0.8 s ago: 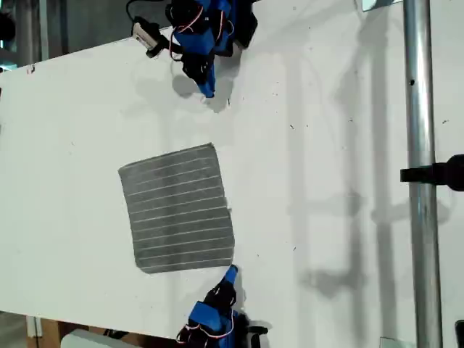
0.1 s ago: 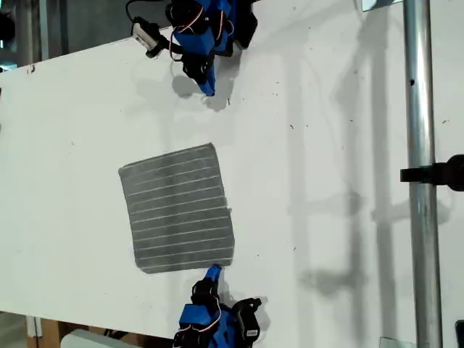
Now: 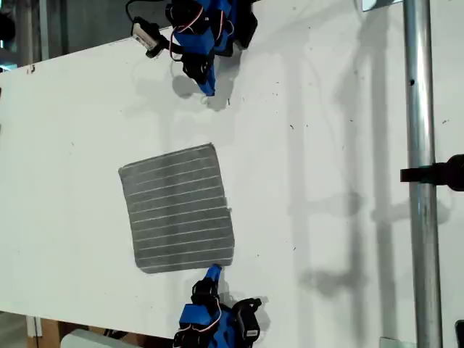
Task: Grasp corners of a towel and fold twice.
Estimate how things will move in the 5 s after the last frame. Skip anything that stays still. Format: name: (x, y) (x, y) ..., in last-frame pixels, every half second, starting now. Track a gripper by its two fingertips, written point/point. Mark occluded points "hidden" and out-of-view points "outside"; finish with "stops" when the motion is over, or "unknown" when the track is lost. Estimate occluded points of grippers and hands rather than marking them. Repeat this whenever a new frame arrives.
robot's left gripper: (218, 266)/(218, 266) (218, 266)/(218, 266) (218, 267)/(218, 266) (212, 282)/(212, 282) (205, 273)/(208, 267) (207, 273)/(218, 258) (208, 275)/(220, 259) (207, 276)/(217, 258) (212, 263)/(221, 243) (220, 255)/(221, 253) (218, 256)/(218, 256)
robot's right gripper: (210, 91)/(211, 90) (209, 95)/(209, 95) (185, 140)/(185, 140) (187, 152)/(187, 152) (188, 153)/(188, 153) (190, 151)/(174, 141) (189, 152)/(175, 141) (196, 155)/(195, 154) (196, 155)/(196, 155) (196, 156)/(196, 156) (205, 153)/(205, 153)

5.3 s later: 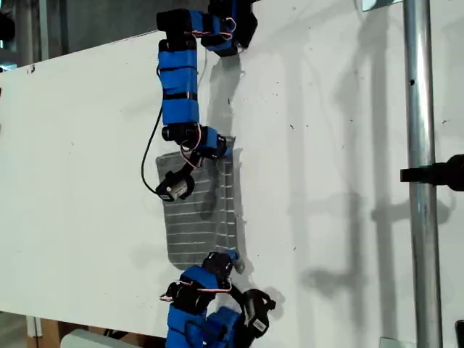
gray striped towel: (200, 205) (201, 204) (183, 204) (186, 205) (186, 206) (186, 206) (187, 209) (192, 194) (203, 154) (212, 134) (213, 138)
robot's left gripper: (232, 262)/(232, 261) (196, 252)/(196, 252) (192, 253)/(192, 252) (192, 258)/(192, 255) (189, 274)/(190, 257) (206, 270)/(205, 266) (215, 266)/(215, 262) (215, 266)/(215, 262) (219, 263)/(218, 260) (220, 263)/(220, 260) (223, 263)/(223, 259)
robot's right gripper: (224, 145)/(224, 145) (182, 156)/(181, 155) (179, 154)/(179, 154) (189, 154)/(189, 154) (166, 127)/(156, 106) (177, 109)/(182, 84) (185, 157)/(191, 135) (187, 156)/(187, 155) (176, 95)/(176, 95) (192, 134)/(191, 130) (158, 143)/(159, 137)

